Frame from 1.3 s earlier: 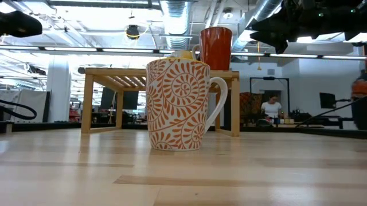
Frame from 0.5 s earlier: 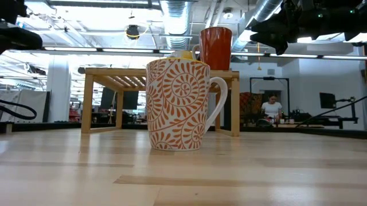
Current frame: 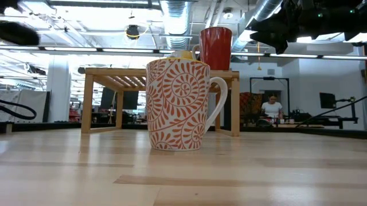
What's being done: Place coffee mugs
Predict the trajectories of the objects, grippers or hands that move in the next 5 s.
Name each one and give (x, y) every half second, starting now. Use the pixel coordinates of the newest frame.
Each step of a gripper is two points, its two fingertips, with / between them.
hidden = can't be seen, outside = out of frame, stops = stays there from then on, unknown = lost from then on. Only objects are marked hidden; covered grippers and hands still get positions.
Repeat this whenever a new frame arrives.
green patterned mug: hidden hidden hidden (168, 41) (170, 48) (172, 50) (175, 51) (177, 52) stops
robot's left gripper: outside (102, 2)/(102, 2) (157, 19)/(157, 19) (167, 39)/(167, 39) (169, 47)/(169, 47) (176, 47)/(175, 47) (180, 45)/(178, 46) (174, 25)/(174, 25) outside (132, 16)/(127, 11) (113, 2)/outside

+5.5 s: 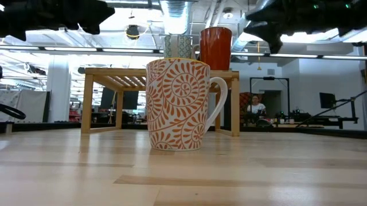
white mug with orange leaf pattern: (182, 104) (182, 104) (182, 104) (182, 104) (179, 104) (172, 104) (140, 103) (109, 103) (102, 103) stops
robot's left gripper: (114, 11)/(108, 6) (114, 11)/(108, 7) (114, 12)/(108, 9) (114, 12)/(108, 9) (114, 12)/(108, 9) (115, 13)/(109, 10) (115, 13)/(109, 10) (115, 15)/(109, 12) (114, 51)/(108, 45) (118, 49)/(111, 41) (112, 72)/(106, 64)
robot's right gripper: (246, 18)/(244, 30) (221, 22)/(220, 36) (196, 40)/(199, 53) (235, 60)/(234, 68) (244, 104)/(244, 105) (212, 87)/(212, 88) (176, 112)/(176, 112) (139, 84)/(139, 85) (188, 90)/(188, 90) (239, 96)/(239, 96) (255, 111)/(256, 111)

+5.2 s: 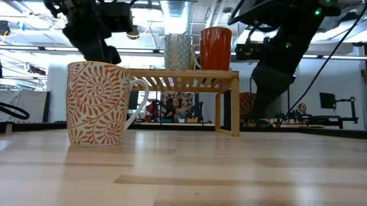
white mug with orange leaf pattern: (102, 103) (92, 103) (89, 60) (123, 27) (149, 43) (152, 58) (151, 60) stops
robot's left gripper: (111, 80)/(105, 72) (100, 104)/(94, 98) (89, 74)/(88, 74) outside (149, 43)/(149, 43) (150, 55)/(150, 55) (147, 58)/(147, 58) (148, 61)/(148, 61) (147, 61)/(148, 61) (151, 60)/(152, 59) (150, 50)/(154, 48)
robot's right gripper: (254, 111)/(254, 111) (252, 111)/(253, 111) (251, 110)/(251, 110) (244, 108)/(244, 108) stops

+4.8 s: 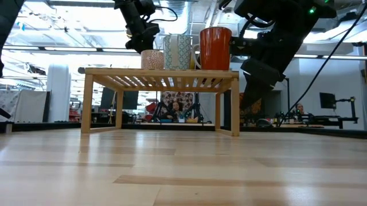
orange mug: hidden hidden hidden hidden hidden hidden hidden hidden hidden (361, 110) (287, 110)
robot's left gripper: (149, 59)/(152, 58) (155, 27)/(158, 24) (153, 9)/(153, 2) (120, 10)/(114, 3) (112, 6)/(105, 0) (112, 11)/(105, 5) stops
robot's right gripper: (241, 107)/(242, 107) (242, 107)/(242, 107) (244, 110)/(245, 110) (223, 101)/(224, 101) (229, 96)/(229, 96) (344, 90)/(344, 90) outside outside outside (351, 104)/(351, 104) (262, 99)/(262, 100)

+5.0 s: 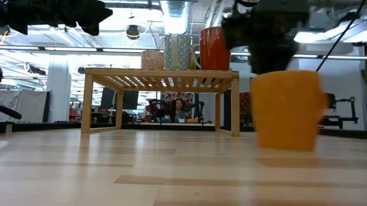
orange mug: (287, 110) (219, 109) (174, 109) (164, 109) (162, 109) (162, 109) (162, 109) (152, 106) (129, 79) (124, 35) (136, 32)
robot's left gripper: (112, 11)/(105, 5) (112, 11)/(105, 5) (113, 12)/(106, 6) (112, 13)/(106, 7) (121, 14)/(114, 7) (140, 59)/(137, 51) (149, 86)/(148, 79) (149, 104)/(148, 99) (135, 92)/(135, 92) (129, 13)/(129, 13) (134, 34)/(134, 34)
robot's right gripper: (262, 99)/(262, 100) (199, 97)/(199, 97) (146, 87)/(146, 87) (192, 73)/(192, 73) (242, 48)/(242, 48) (235, 45)/(236, 45) (237, 52)/(237, 52) stops

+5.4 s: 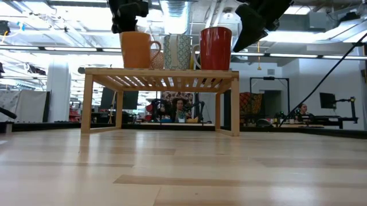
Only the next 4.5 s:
robot's left gripper: (136, 47)/(136, 47) (134, 51)/(134, 51) (138, 51)/(138, 50) (142, 33)/(143, 31) outside (119, 8)/(114, 1) (100, 9)/(99, 7) (90, 31)/(90, 31) (83, 38)/(83, 38) (82, 36)/(82, 36)
robot's right gripper: (235, 51)/(236, 51) (235, 51)/(235, 51) (235, 51)/(235, 51) (235, 51)/(235, 51) (235, 51)/(235, 51) (233, 49)/(233, 49) (233, 49)/(233, 49) (236, 38)/(236, 38) (259, 29)/(259, 29) (252, 38)/(251, 38)

